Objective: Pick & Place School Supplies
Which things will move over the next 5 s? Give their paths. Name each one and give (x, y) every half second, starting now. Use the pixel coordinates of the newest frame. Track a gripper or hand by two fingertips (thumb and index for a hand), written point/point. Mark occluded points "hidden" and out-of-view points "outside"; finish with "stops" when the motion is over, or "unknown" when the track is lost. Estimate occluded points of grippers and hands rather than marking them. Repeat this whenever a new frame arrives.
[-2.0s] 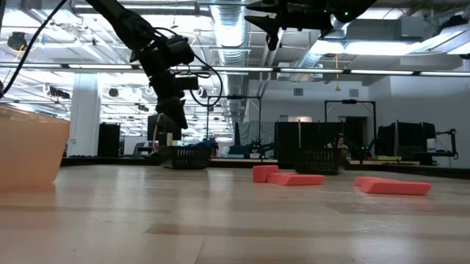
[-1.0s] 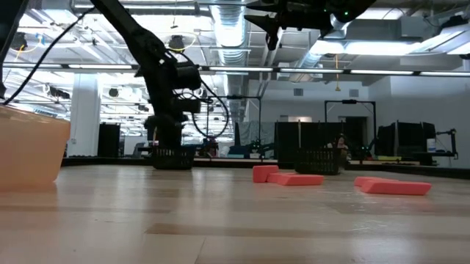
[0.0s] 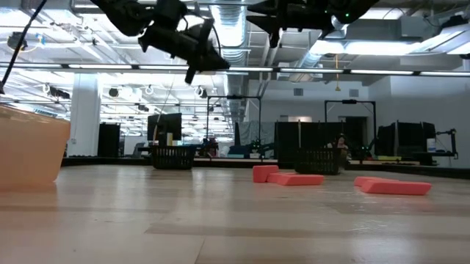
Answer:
robot's left gripper: (229, 68)/(230, 66) (245, 53)/(246, 51) (268, 84)/(277, 68) (273, 96)/(281, 82) (213, 83)/(219, 76) (174, 49)/(180, 42) (174, 63)/(180, 58) (165, 86)/(171, 82) (167, 83)/(173, 78) stops
robot's right gripper: (248, 14)/(246, 22) (247, 28)/(247, 35) (248, 21)/(246, 30) outside outside (261, 44)/(254, 53) (262, 119)/(253, 126) (270, 142)/(261, 147) (279, 162)/(270, 167) (268, 158)/(258, 162) (264, 166)/(254, 169)

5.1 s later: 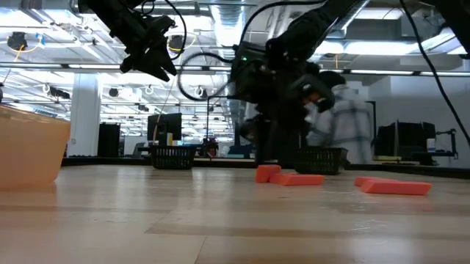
robot's left gripper: (169, 81)/(175, 75) (170, 80)/(176, 75) (170, 80)/(176, 74) (172, 79)/(178, 73) (172, 79)/(178, 72) (171, 90)/(177, 84) (171, 94)/(174, 91) stops
robot's right gripper: (266, 173)/(256, 176) (266, 180)/(257, 184) (263, 179)/(258, 182) (254, 171)/(254, 171) (240, 154)/(239, 154) (259, 166)/(258, 167) (256, 173)/(256, 173) (255, 180)/(255, 180) (255, 180)/(255, 180) (249, 178)/(249, 178) (247, 142)/(246, 147)

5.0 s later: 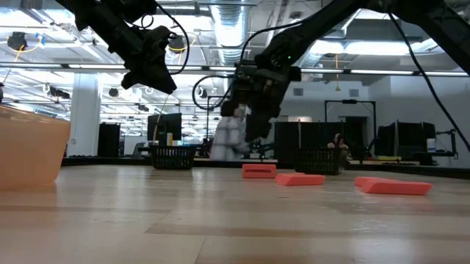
pink eraser: (259, 172) (259, 172) (259, 172) (259, 172) (259, 172) (259, 172) (258, 161) (273, 121) (307, 136) (319, 147) (317, 168)
robot's right gripper: (247, 142)/(246, 147) (256, 143)/(253, 153) (250, 153)/(247, 160) (250, 157)/(247, 163) (252, 168)/(250, 174) (259, 180)/(256, 185) (254, 184)/(254, 185) (268, 131)/(268, 132) (303, 143)/(303, 144) (315, 155)/(316, 157) (308, 129)/(310, 141)

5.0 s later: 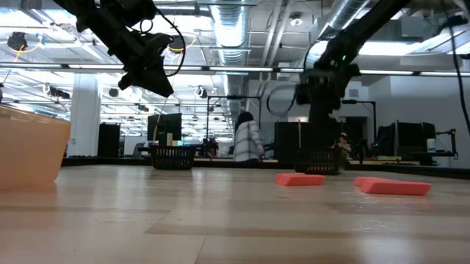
hand on the left: outside outside outside (282, 148)/(284, 151) (278, 157)/(278, 160) (322, 154)/(323, 157) (397, 143)/(402, 147) (460, 145)/(466, 151) outside outside outside
robot's left gripper: (169, 96)/(172, 94) (205, 30)/(206, 24) outside outside outside outside outside outside outside outside outside
robot's right gripper: (308, 129)/(310, 141) outside/(286, 8) outside outside outside outside outside outside outside outside outside

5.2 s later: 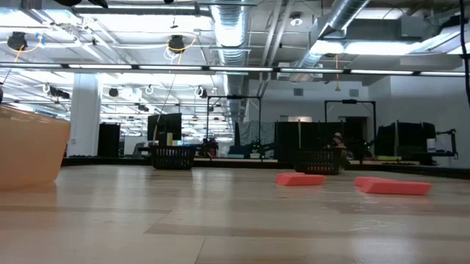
robot's left gripper: outside outside (200, 8)/(199, 2) (203, 18)/(203, 12) (213, 49)/(213, 44) (215, 58)/(215, 52) stops
robot's right gripper: outside outside (266, 66)/(266, 73) (307, 104)/(307, 110) (296, 109)/(296, 110) (354, 144)/(354, 144) (378, 179)/(378, 179) (373, 173)/(373, 173) (353, 163)/(353, 163) (340, 166)/(340, 166) (342, 166)/(342, 166)

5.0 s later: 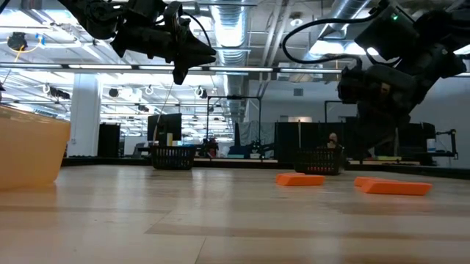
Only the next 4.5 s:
robot's left gripper: (215, 59)/(216, 54) (210, 66)/(211, 61) stops
robot's right gripper: (342, 166)/(342, 166) (342, 165)/(342, 165) (348, 172)/(348, 172) (347, 165)/(347, 165) (348, 164)/(348, 164) (338, 155)/(338, 155) (336, 152)/(336, 152) (351, 157)/(351, 157) (375, 177)/(375, 177) (373, 175)/(373, 175)

